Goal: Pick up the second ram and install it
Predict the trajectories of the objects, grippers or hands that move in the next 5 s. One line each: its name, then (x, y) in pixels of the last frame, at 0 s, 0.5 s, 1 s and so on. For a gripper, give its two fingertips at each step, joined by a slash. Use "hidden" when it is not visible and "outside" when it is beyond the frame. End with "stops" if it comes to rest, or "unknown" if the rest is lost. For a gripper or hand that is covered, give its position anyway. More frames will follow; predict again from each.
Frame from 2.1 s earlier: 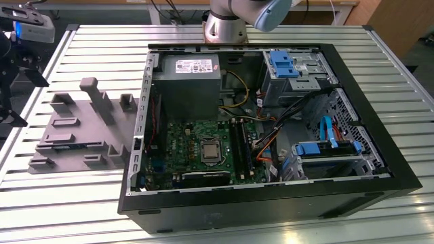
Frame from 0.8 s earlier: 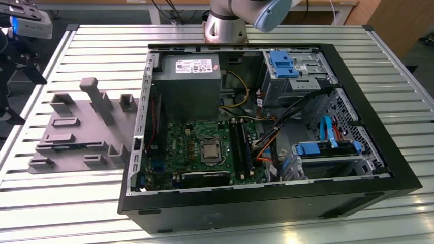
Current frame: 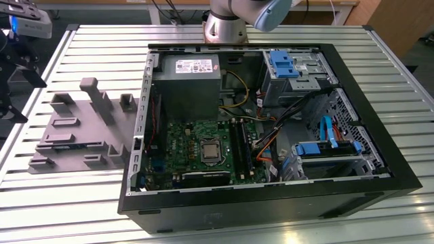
black two-finger gripper: (45, 86)/(26, 121) (45, 91)/(30, 118) (45, 94)/(32, 117) (45, 94)/(32, 117) (45, 91)/(30, 119) (45, 89)/(29, 120) (45, 88)/(28, 121) (45, 90)/(29, 119) (45, 94)/(33, 117) stops

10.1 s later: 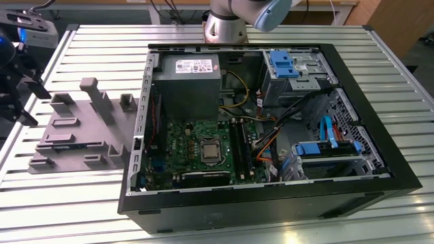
black two-finger gripper: (50, 98)/(37, 125) (52, 100)/(39, 127) (54, 102)/(41, 129) (56, 105)/(43, 131) (57, 107)/(46, 133) (58, 108)/(47, 134) (59, 109)/(47, 134) (59, 111)/(49, 136) (61, 114)/(51, 137) (63, 117)/(54, 138) (64, 120)/(56, 140)

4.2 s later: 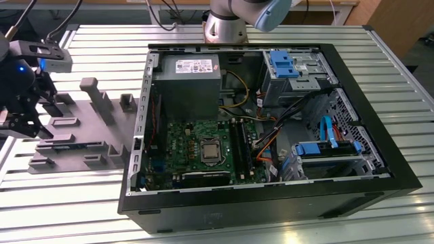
black two-finger gripper: (62, 115)/(52, 138) (63, 118)/(54, 139) (65, 122)/(57, 140) (66, 125)/(59, 142) (67, 125)/(59, 142) (68, 127)/(61, 144) (70, 130)/(63, 147) (71, 133)/(65, 148) (72, 136)/(66, 148) (72, 138)/(68, 148) (73, 140)/(68, 149)

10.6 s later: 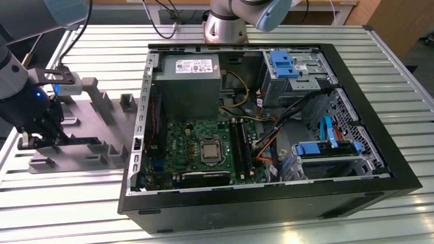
dark RAM stick: (66, 142) (65, 140) (64, 139) (62, 137) (61, 135) (60, 134) (58, 131) (56, 129) (54, 127) (52, 124) (49, 121)
black two-finger gripper: (69, 140)/(68, 142) (68, 138)/(66, 141) (66, 137)/(65, 139) (64, 135)/(63, 138) (63, 133)/(62, 136) (61, 132)/(60, 134) (60, 129)/(58, 132) (57, 127)/(56, 130) (55, 125)/(53, 128) (52, 122)/(51, 125) (49, 119)/(48, 122)

